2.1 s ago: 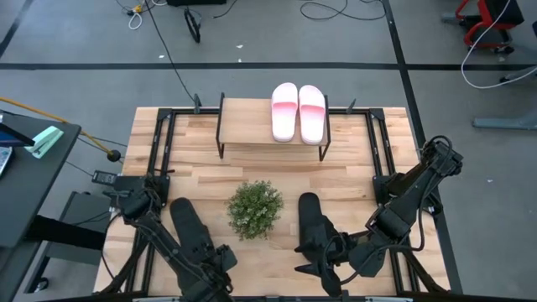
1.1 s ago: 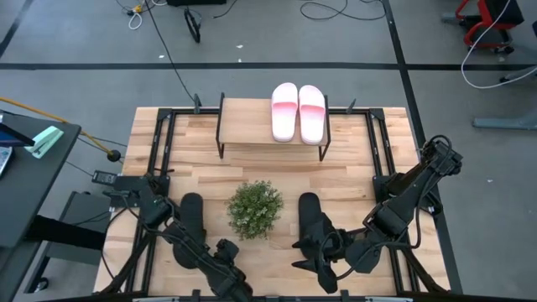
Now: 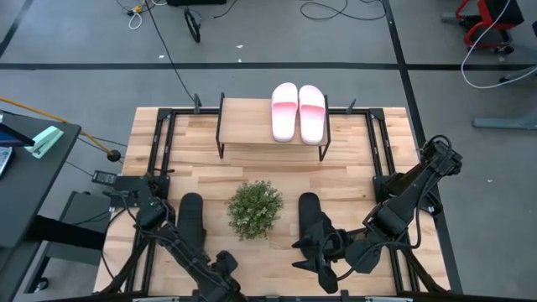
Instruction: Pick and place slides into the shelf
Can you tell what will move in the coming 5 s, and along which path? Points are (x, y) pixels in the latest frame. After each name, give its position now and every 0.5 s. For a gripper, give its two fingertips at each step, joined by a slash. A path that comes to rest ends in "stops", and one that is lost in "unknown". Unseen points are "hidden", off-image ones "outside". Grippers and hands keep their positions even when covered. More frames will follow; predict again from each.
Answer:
robot's left gripper: (200, 267)/(209, 281) (200, 267)/(205, 275) (195, 258)/(201, 267) (191, 249)/(207, 264) (187, 250)/(204, 264) (187, 249)/(203, 263) (189, 253)/(198, 261) (191, 256)/(195, 258) (187, 261)/(187, 261) (190, 267)/(193, 269) (191, 266)/(200, 280)

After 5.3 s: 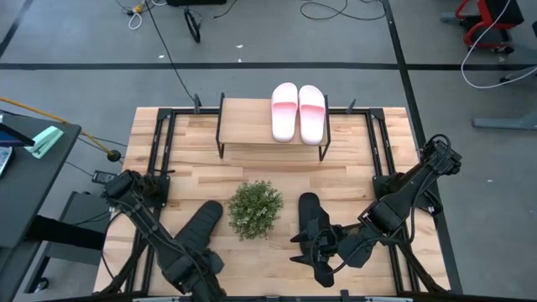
robot's left gripper: (194, 286)/(200, 296) (187, 259)/(189, 262) (195, 265)/(197, 269) (209, 299)/(209, 299) (210, 278)/(210, 278) (187, 281)/(190, 290) (188, 275)/(192, 292) (180, 266)/(183, 280) (179, 258)/(185, 271) (184, 257)/(189, 272) (183, 254)/(188, 270)

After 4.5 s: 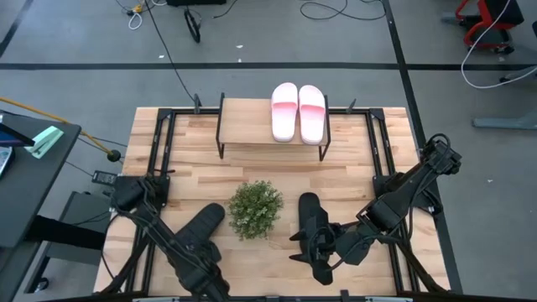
black slide sandal: (196, 233) (196, 233) (194, 233) (193, 233) (192, 234) (191, 234) (191, 234) (194, 234) (194, 258) (211, 272) (243, 253)
robot's left gripper: (184, 257)/(189, 272) (183, 254)/(188, 270) (184, 252)/(189, 267) (180, 251)/(185, 266) (181, 251)/(187, 265) (182, 251)/(186, 260) (183, 252)/(186, 259) (176, 254)/(178, 258) (161, 279)/(162, 282) (181, 297)/(183, 300) (220, 286)/(222, 289)
robot's right gripper: (290, 258)/(290, 240) (290, 258)/(290, 240) (290, 258)/(290, 240) (291, 258)/(291, 240) (291, 258)/(291, 240) (290, 256)/(291, 238) (290, 256)/(291, 238) (290, 256)/(291, 238) (291, 257)/(291, 239) (297, 267)/(297, 248) (307, 278)/(305, 258)

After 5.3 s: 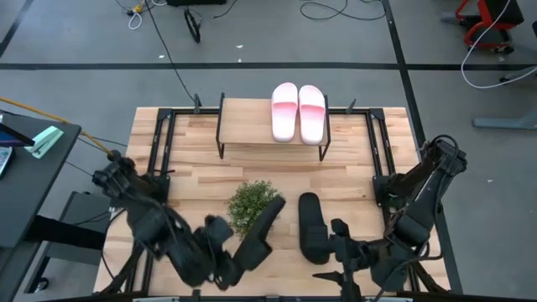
black slide sandal: (258, 235) (287, 144) (290, 85) (279, 82) (265, 91) (260, 97) (262, 108) (264, 118) (262, 120) (260, 121) (261, 126)
robot's left gripper: (235, 263)/(237, 266) (276, 171)/(278, 172) (274, 113)/(276, 115) (261, 94)/(262, 94) (250, 112)/(250, 111) (253, 118)/(253, 117) (256, 127)/(256, 125) (255, 135)/(256, 133) (251, 131)/(251, 130) (250, 137)/(251, 137) (251, 142)/(252, 141)
robot's right gripper: (312, 276)/(310, 256) (313, 237)/(316, 216) (303, 188)/(310, 170) (295, 152)/(305, 136) (288, 141)/(296, 126) (285, 140)/(291, 124) (288, 142)/(292, 125) stops

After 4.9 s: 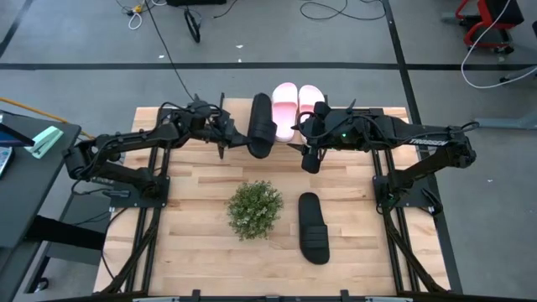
robot's left gripper: (251, 142)/(252, 141) (251, 143)/(252, 142) (249, 146)/(250, 144) (247, 147)/(249, 147) (252, 142)/(253, 141) (251, 130)/(251, 129) (247, 140)/(247, 139) (247, 145)/(247, 144) (251, 148)/(251, 148) (251, 148)/(251, 147) (250, 144)/(250, 143)

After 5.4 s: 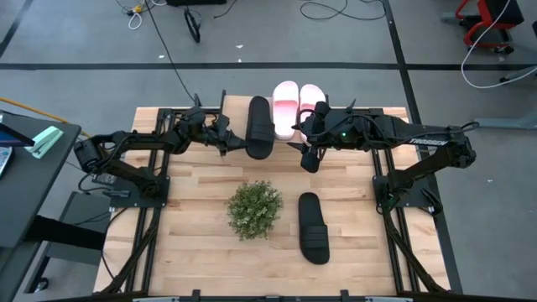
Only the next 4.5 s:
robot's left gripper: (249, 145)/(249, 144) (248, 142)/(248, 141) (248, 142)/(249, 141) (248, 142)/(249, 137) (249, 139)/(249, 133) (248, 140)/(249, 134) (247, 142)/(248, 136) (245, 146)/(247, 139) (245, 148)/(246, 141) (244, 151)/(246, 144)

